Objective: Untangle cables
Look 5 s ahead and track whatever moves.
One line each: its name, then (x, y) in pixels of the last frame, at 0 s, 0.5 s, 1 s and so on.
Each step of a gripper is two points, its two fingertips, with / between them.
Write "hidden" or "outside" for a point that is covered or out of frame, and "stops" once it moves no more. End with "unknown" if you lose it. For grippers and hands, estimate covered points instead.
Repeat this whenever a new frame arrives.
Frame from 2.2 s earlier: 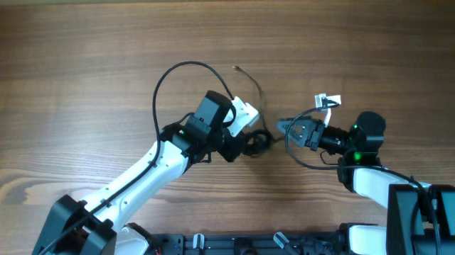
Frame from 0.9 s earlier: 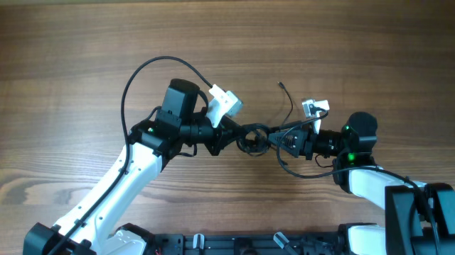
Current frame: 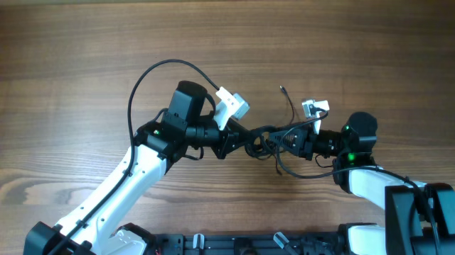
tangled black cables: (265, 140) (263, 136) (264, 133) (264, 131) (264, 130) (264, 130) (264, 130) (267, 130) (268, 132) (263, 134) (262, 138)
robot's left gripper: (254, 138)/(254, 138) (246, 116)/(255, 124) (233, 118)/(241, 114) (244, 132)/(253, 128) (246, 121)/(254, 117) (252, 127)/(258, 124) (248, 124)/(255, 121) (248, 121)/(254, 118) (254, 130)/(255, 130) (196, 137)/(196, 137) (207, 114)/(227, 110)
robot's right gripper: (269, 135)/(270, 133) (269, 134)/(269, 134) (270, 132)/(270, 131) (271, 128)/(271, 128) (271, 128)/(271, 128) (271, 128)/(271, 128) (271, 128)/(271, 128) (270, 129)/(270, 129) (270, 130)/(270, 129) (270, 129)/(270, 128) (270, 143)/(270, 142)

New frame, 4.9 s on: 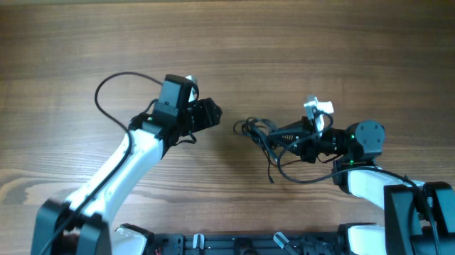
tangled black cables: (262, 135) (261, 144) (261, 143) (264, 141) (264, 141) (265, 142) (265, 143) (267, 137) (269, 130) (273, 134) (278, 140)
robot's left gripper: (204, 117)/(221, 111) (212, 108)/(229, 110) (218, 125)/(227, 127) (217, 148)/(243, 135) (223, 141)/(242, 126) (244, 160)/(259, 156) (216, 146)/(239, 137) (235, 155)/(255, 144) (245, 143)/(263, 125) (248, 162)/(260, 153) (200, 131)/(222, 120)
robot's right gripper: (270, 136)/(270, 136) (271, 147)/(271, 146) (271, 145)/(271, 144) (271, 143)/(271, 143) (271, 141)/(271, 141) (271, 141)/(271, 140) (272, 136)/(272, 136) stops

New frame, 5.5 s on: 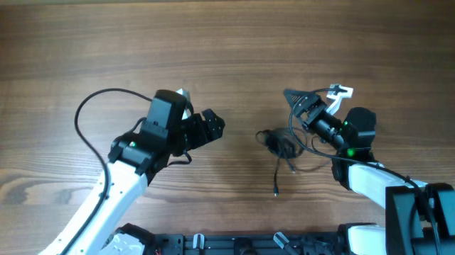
tangled black cables: (283, 146) (285, 144) (286, 145) (282, 144) (271, 142) (260, 138) (248, 131) (247, 138) (242, 145) (234, 142) (231, 147)
robot's left gripper: (196, 135)/(223, 123) (241, 123)/(261, 113) (269, 131)/(281, 120) (266, 138)/(275, 130) (257, 122)/(257, 122) (255, 116)/(255, 116) (185, 103)/(185, 103) (197, 120)/(218, 115) (231, 125)/(246, 131) (198, 119)/(198, 119) (139, 131)/(165, 106)
robot's right gripper: (286, 90)/(293, 102) (293, 89)/(304, 103) (291, 98)/(303, 113) (290, 101)/(302, 117) (279, 115)/(289, 124) (252, 132)/(253, 131) (263, 125)/(263, 125) (254, 132)/(254, 132) (246, 139)/(246, 139) stops

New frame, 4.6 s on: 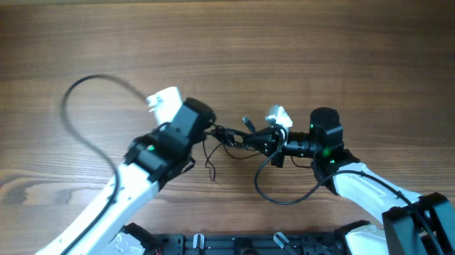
tangled black cables: (233, 142) (230, 147) (232, 168) (237, 168) (240, 172) (240, 172) (240, 167) (234, 152) (228, 159) (231, 169) (234, 166)
robot's left gripper: (182, 121)/(182, 121) (147, 123)/(179, 105) (192, 132)/(215, 140) (200, 139)/(218, 150) (216, 155)/(224, 162) (207, 151)/(221, 162) (221, 162)/(223, 164) (189, 120)/(189, 120) (143, 140)/(164, 112) (211, 137)/(226, 148) (210, 140)/(222, 155)
robot's right gripper: (245, 139)/(245, 139) (245, 138)/(245, 137) (246, 159)/(246, 158) (256, 158)/(256, 157) (257, 158)/(256, 158) (256, 158)/(256, 158) (256, 158)/(256, 157) (255, 151)/(255, 150) (254, 144)/(254, 143) (257, 158)/(257, 157) (257, 158)/(257, 157)

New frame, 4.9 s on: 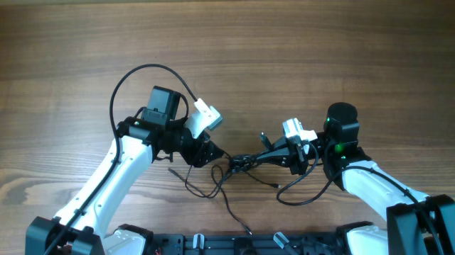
tangled black cables: (232, 169) (244, 146) (252, 134) (253, 135) (255, 138) (257, 137) (253, 136) (250, 136) (241, 139) (243, 141) (245, 137)
robot's left gripper: (210, 139)/(222, 154) (152, 138)/(159, 126) (185, 139)/(209, 120) (195, 143)/(221, 127) (195, 143)/(221, 126) (197, 142)/(224, 126) (215, 138)/(239, 121) (215, 137)/(242, 122) (227, 143)/(237, 141) (177, 126)/(178, 126) (229, 130)/(229, 130)
robot's right gripper: (257, 158)/(257, 157) (257, 157)/(256, 157) (278, 122)/(278, 122) (279, 123)/(280, 124) (281, 115)/(288, 142) (281, 106)/(295, 126) (266, 128)/(278, 134) (263, 129)/(264, 129) (246, 131)/(246, 131) (253, 135)/(253, 135) (254, 125)/(254, 125)

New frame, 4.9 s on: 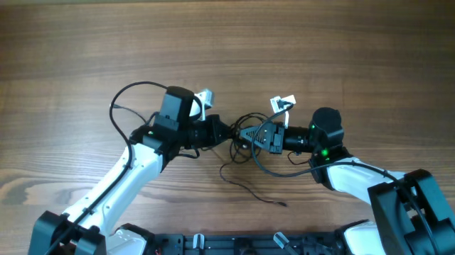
tangled black cables: (240, 140) (266, 123) (258, 123) (251, 124) (245, 122) (238, 120) (231, 118) (227, 118) (236, 123) (239, 124) (241, 125)
robot's left gripper: (230, 130)/(230, 130) (208, 117)/(212, 115) (238, 125)/(256, 122) (190, 118)/(212, 98) (202, 125)/(227, 112) (232, 129)/(256, 124) (161, 137)/(161, 136) (215, 110)/(215, 110) (226, 113)/(226, 113) (226, 111)/(227, 111) (231, 114)/(231, 114)
robot's right gripper: (242, 132)/(242, 132) (286, 110)/(286, 110) (280, 107)/(288, 114) (242, 131)/(255, 137) (247, 118)/(247, 118) (243, 132)/(243, 132) (316, 100)/(316, 100) (276, 115)/(288, 112) (267, 120)/(272, 117) (263, 123)/(268, 120) (268, 121)/(268, 121)

